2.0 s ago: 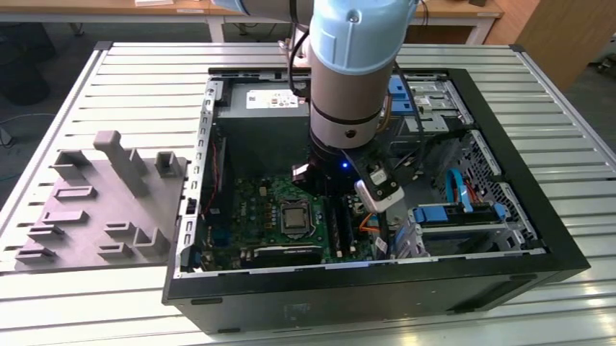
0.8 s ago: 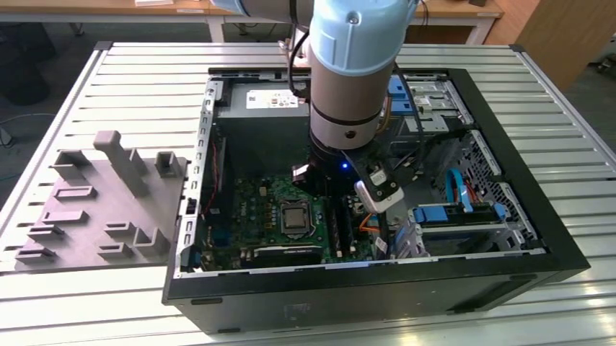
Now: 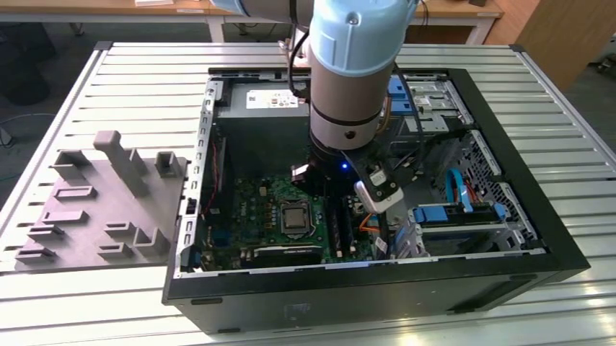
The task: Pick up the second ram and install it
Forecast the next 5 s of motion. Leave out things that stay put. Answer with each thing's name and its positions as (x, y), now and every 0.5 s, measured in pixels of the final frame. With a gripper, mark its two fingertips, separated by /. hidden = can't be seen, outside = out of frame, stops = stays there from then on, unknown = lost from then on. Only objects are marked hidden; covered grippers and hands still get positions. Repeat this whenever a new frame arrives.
gripper: (335, 205)/(332, 205) (337, 204)/(331, 204) (338, 199)/(332, 200) (338, 197)/(332, 198) (338, 197)/(332, 198) (335, 197)/(335, 197) (335, 197)/(335, 197) (336, 197)/(335, 197) (335, 196)/(335, 196) (335, 192)/(334, 192) (334, 186)/(333, 186)

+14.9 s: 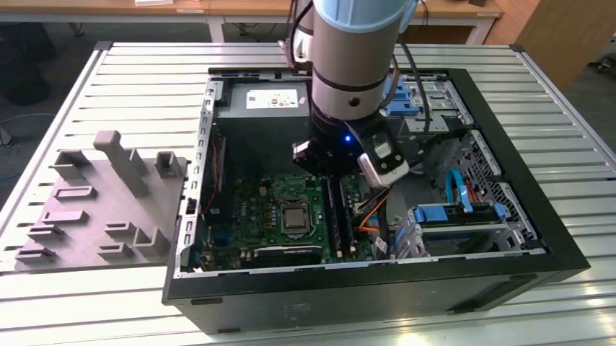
gripper: (335, 186)/(335, 187) (337, 198)/(337, 198) (339, 208)/(339, 208) (340, 213)/(339, 213) (340, 217)/(340, 217) (340, 221)/(340, 221) (340, 223)/(340, 223) stops

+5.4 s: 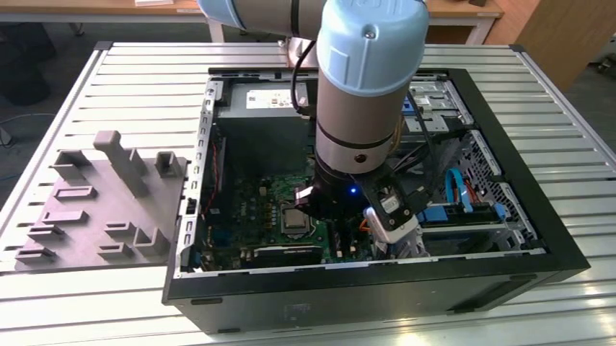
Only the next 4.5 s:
gripper: (339, 228)/(339, 228) (339, 229)/(339, 229) (339, 229)/(339, 229) (339, 229)/(338, 229) (339, 230)/(338, 230) (339, 229)/(339, 229) (340, 226)/(339, 226) (341, 220)/(341, 220) (342, 219)/(341, 219) (341, 214)/(340, 214)

